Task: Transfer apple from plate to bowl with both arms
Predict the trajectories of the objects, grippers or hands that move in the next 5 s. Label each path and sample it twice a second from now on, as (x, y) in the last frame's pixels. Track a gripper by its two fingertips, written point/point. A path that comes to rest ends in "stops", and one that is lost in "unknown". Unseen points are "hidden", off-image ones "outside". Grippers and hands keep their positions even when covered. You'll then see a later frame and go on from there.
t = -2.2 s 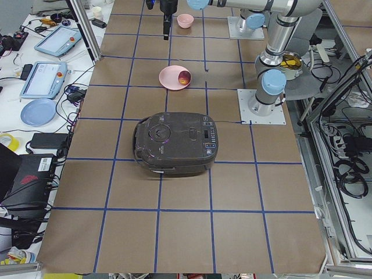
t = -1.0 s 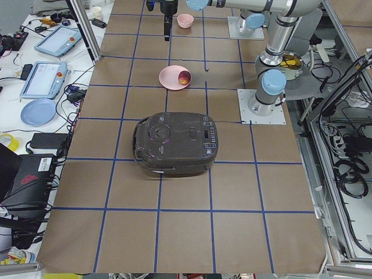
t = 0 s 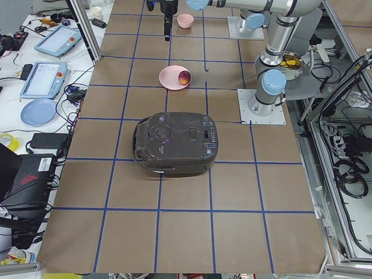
red apple: (184, 77) (184, 77) (184, 77) (184, 77) (184, 77) (184, 77) (184, 77) (184, 77) (183, 76) (181, 74) (178, 71)
robot's left gripper: (167, 42)/(168, 31) (168, 43)/(169, 32) (168, 43)/(169, 32) (168, 43)/(169, 32) (169, 47)/(170, 36) (173, 62)/(174, 52) (179, 73)/(180, 63) (180, 80)/(181, 71) (181, 84)/(182, 75) (182, 85)/(183, 78) (176, 79)/(176, 72)
robot's right gripper: outside outside outside outside outside (175, 4)/outside (181, 14)/(180, 9) (182, 20)/(181, 14) (183, 23)/(183, 19) (185, 22)/(185, 22) (186, 23)/(186, 23)

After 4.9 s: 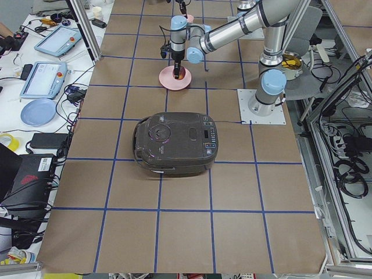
red apple: (180, 73) (174, 66) (173, 60) (174, 54) (174, 47) (180, 37) (182, 34) (182, 34) (182, 36) (182, 40) (181, 40)
small pink bowl: (185, 21) hidden hidden hidden (183, 42) stops
robot's left gripper: (177, 81)/(178, 74) (171, 73)/(172, 66) (167, 65)/(168, 58) (170, 57)/(171, 50) (175, 52)/(175, 44) (180, 45)/(179, 38) (179, 40)/(178, 32) (180, 39)/(179, 32) (180, 43)/(180, 37) (180, 44)/(180, 37) (178, 39)/(178, 30)
robot's right gripper: (186, 22)/(186, 22) (183, 30)/(183, 30) (181, 37)/(181, 37) (184, 40)/(184, 40) (180, 38)/(181, 34) (174, 21)/(175, 14) (174, 7)/outside (173, 2)/outside (174, 1)/outside stops

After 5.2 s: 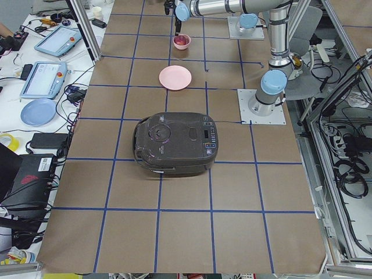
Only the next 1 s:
robot's left gripper: (176, 38)/(176, 29) (169, 40)/(169, 30) (170, 46)/(169, 35)

